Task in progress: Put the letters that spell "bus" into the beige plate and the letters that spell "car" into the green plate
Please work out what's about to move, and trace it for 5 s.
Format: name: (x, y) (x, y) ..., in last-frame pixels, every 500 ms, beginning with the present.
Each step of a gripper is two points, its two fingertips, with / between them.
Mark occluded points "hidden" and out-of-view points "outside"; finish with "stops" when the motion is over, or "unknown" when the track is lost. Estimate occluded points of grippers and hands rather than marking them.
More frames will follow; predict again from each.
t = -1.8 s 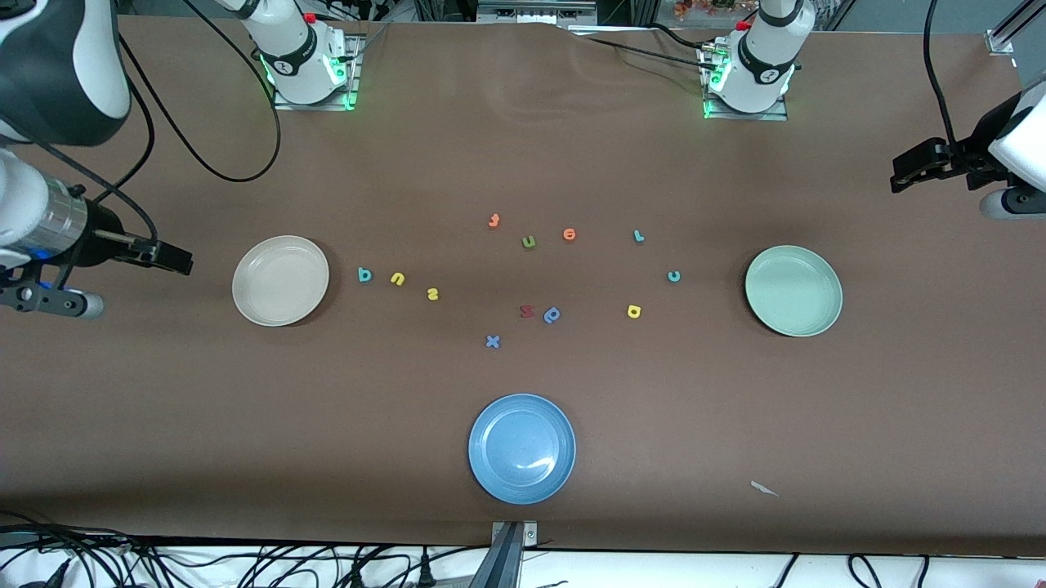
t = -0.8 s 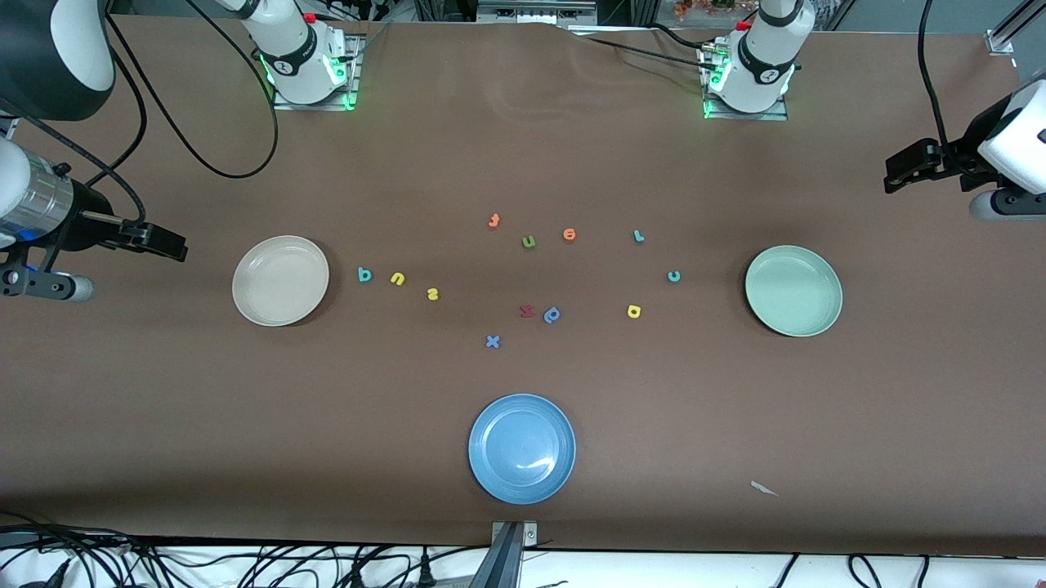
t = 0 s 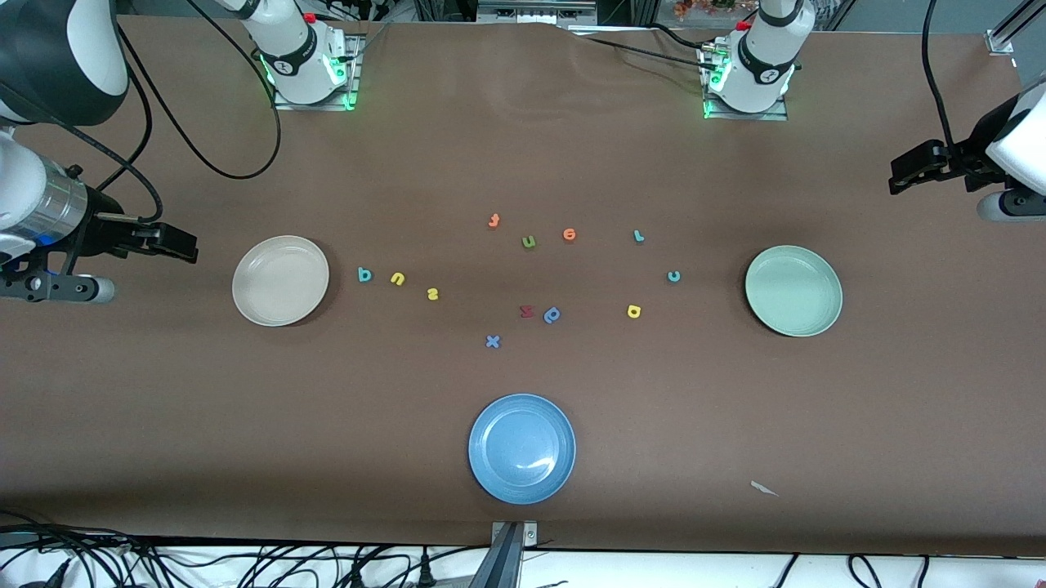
robot's left gripper: (893, 187)/(963, 185) (908, 199)/(973, 195) (904, 198)/(969, 196) (904, 198)/(969, 195) (904, 197)/(969, 194) (904, 197)/(969, 194) (904, 197)/(969, 194) (904, 197)/(969, 194) (904, 197)/(969, 194) (904, 197)/(969, 194) (916, 197)/(981, 192)
robot's right gripper: (131, 253)/(193, 257) (132, 253)/(194, 257) (135, 253)/(198, 257) (140, 253)/(203, 256) (143, 253)/(206, 255) (144, 253)/(207, 255) (153, 254)/(215, 256) (156, 254)/(219, 256) (237, 264)/(295, 269) (320, 276)/(368, 285) (361, 284)/(402, 300)

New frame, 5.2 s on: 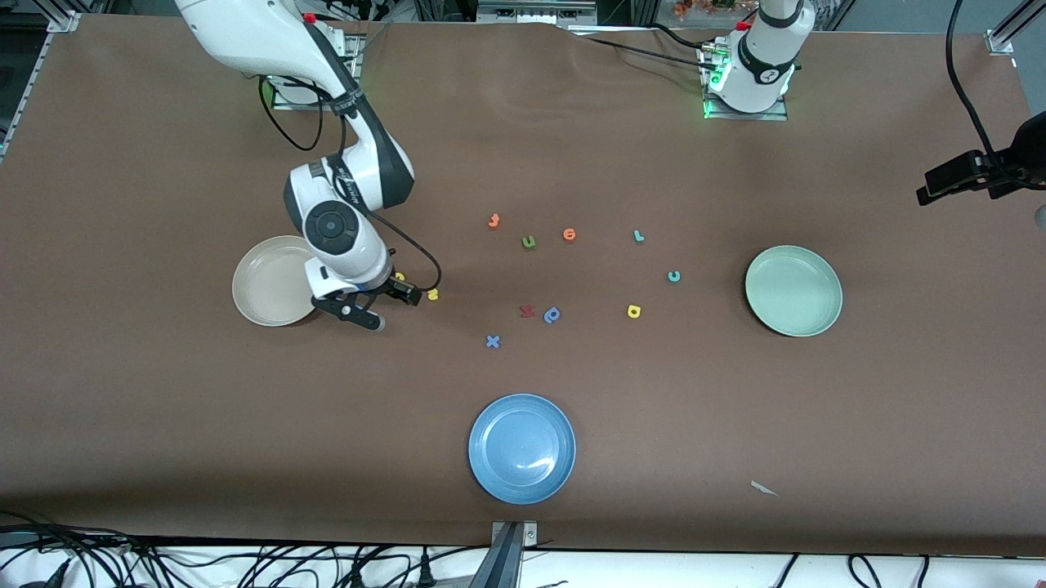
robot's left gripper: (920, 198)/(985, 192) (919, 197)/(984, 192) (922, 197)/(986, 191) (895, 212)/(955, 205) (850, 204)/(907, 203) (785, 239)/(839, 239) (711, 257)/(760, 259) (673, 254)/(719, 258) (658, 272)/(703, 278) (670, 287)/(713, 291) (659, 288)/(701, 292)
robot's right gripper: (369, 283)/(408, 299) (379, 278)/(416, 294) (379, 275)/(413, 289) (384, 274)/(413, 286) (386, 274)/(414, 285) (389, 276)/(413, 286) (389, 278)/(412, 287) (388, 280)/(409, 287) (394, 282)/(404, 286) (374, 279)/(386, 283) (270, 291)/(283, 291)

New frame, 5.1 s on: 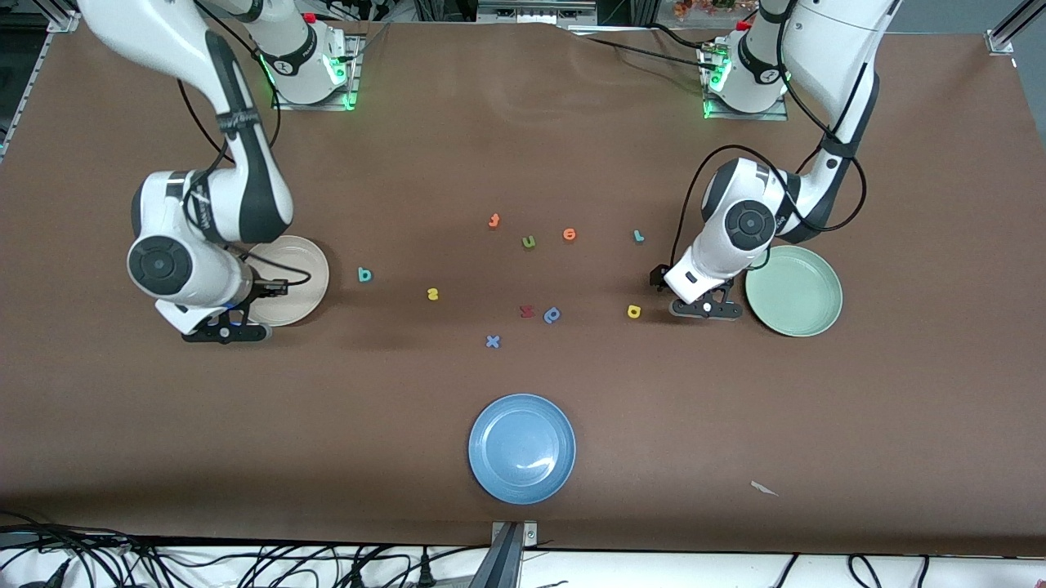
robot's left gripper: (660, 286)/(701, 289) (657, 275)/(697, 278) (655, 272)/(694, 275) (658, 271)/(690, 273) (659, 271)/(690, 274) (661, 272)/(687, 274) (666, 273)/(682, 275) (668, 274)/(680, 275) (678, 279)/(691, 280) (752, 292)/(765, 294) (799, 275)/(812, 277)
robot's right gripper: (258, 293)/(272, 293) (256, 291)/(269, 290) (259, 294)/(302, 292) (321, 272)/(365, 278) (340, 270)/(381, 277) (345, 272)/(384, 277) (350, 272)/(381, 276) (353, 273)/(379, 277) (354, 277)/(381, 280) stops

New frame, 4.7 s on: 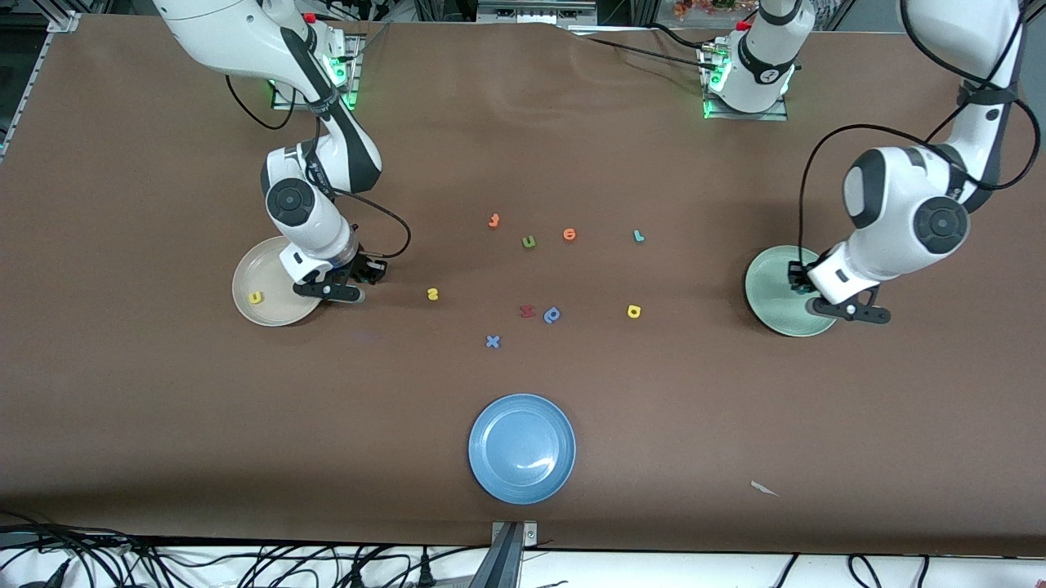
robot's left gripper: (792, 285)/(805, 287) (791, 272)/(810, 275) (733, 269)/(765, 274) (639, 244)/(672, 244) (626, 238)/(659, 237) (621, 232)/(652, 232) (621, 230)/(646, 230) (633, 231)/(638, 232) (645, 238)/(650, 239) (729, 269)/(734, 270) (772, 274)/(777, 275)
robot's right gripper: (361, 279)/(373, 281) (361, 280)/(372, 281) (317, 278)/(330, 279) (278, 274)/(291, 274) (278, 282)/(313, 283) (359, 285)/(405, 286) (416, 300)/(459, 293) (415, 305)/(455, 295) (419, 303)/(454, 294) (428, 301)/(449, 296) (430, 301)/(447, 297)

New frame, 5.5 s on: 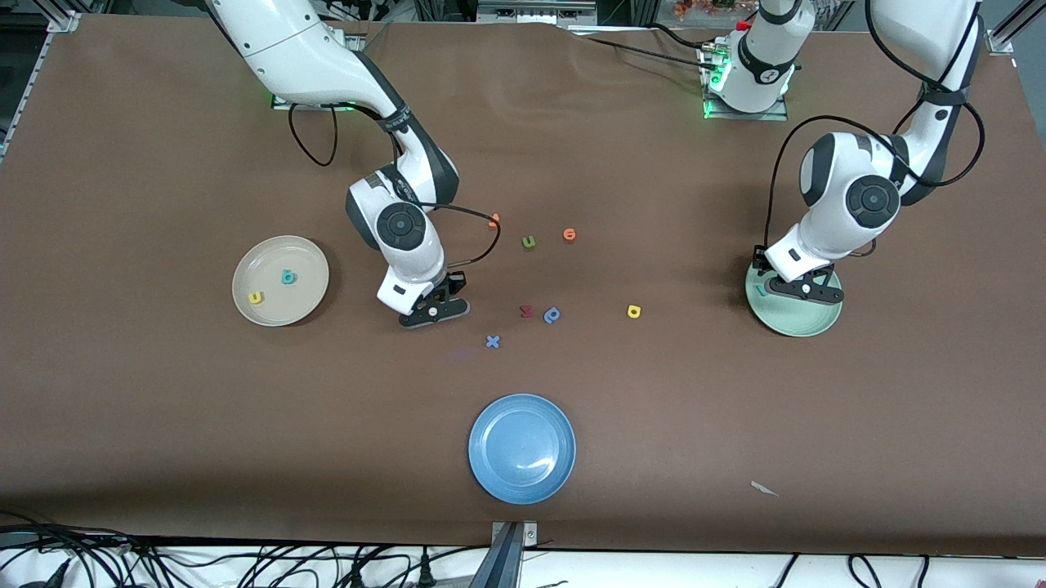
yellow letter a: (634, 310) (634, 310) (634, 310) (634, 310) (634, 310) (634, 310) hidden hidden hidden (791, 310) (773, 271)
robot's left gripper: (760, 271)/(783, 276) (726, 278)/(755, 283) (668, 302)/(699, 305) (632, 314)/(662, 313) (614, 313)/(643, 310) (615, 313)/(635, 312) (616, 313)/(629, 313) (626, 314)/(638, 314) (709, 320)/(723, 320) (794, 302)/(809, 304) (786, 274)/(803, 276)
robot's right gripper: (434, 301)/(443, 299) (423, 301)/(433, 299) (328, 298)/(339, 297) (256, 281)/(267, 280) (248, 280)/(262, 277) (199, 285)/(251, 278) (160, 280)/(220, 273) (161, 278)/(221, 270) (160, 280)/(219, 273) (126, 277)/(186, 271) (129, 275)/(190, 271)

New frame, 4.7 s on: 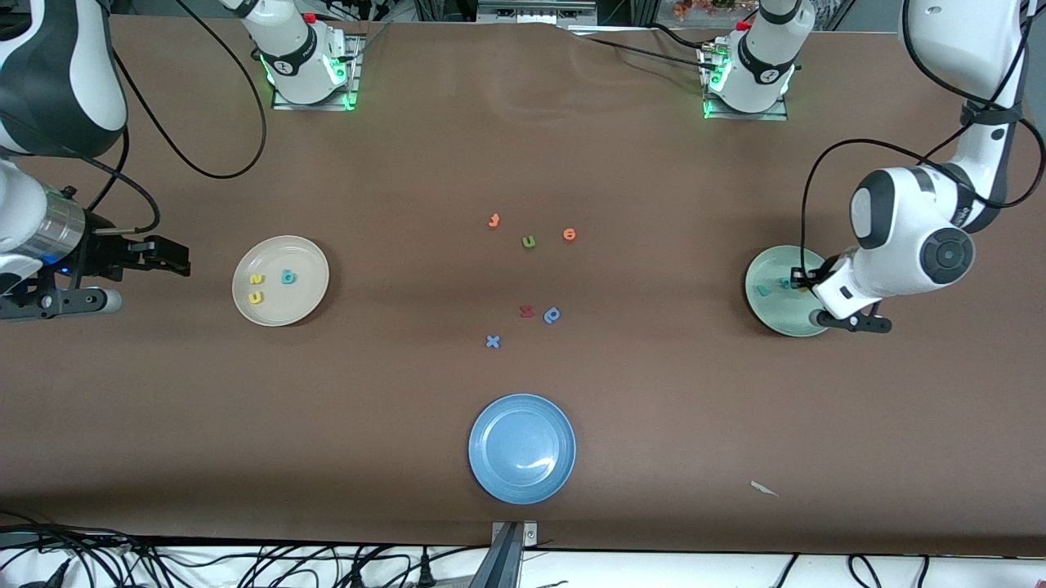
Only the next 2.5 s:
robot's left gripper: (795, 285)/(809, 287) (781, 274)/(812, 278) (806, 269)/(852, 273) (864, 234)/(920, 241) (916, 168)/(986, 178) (895, 170)/(965, 170)

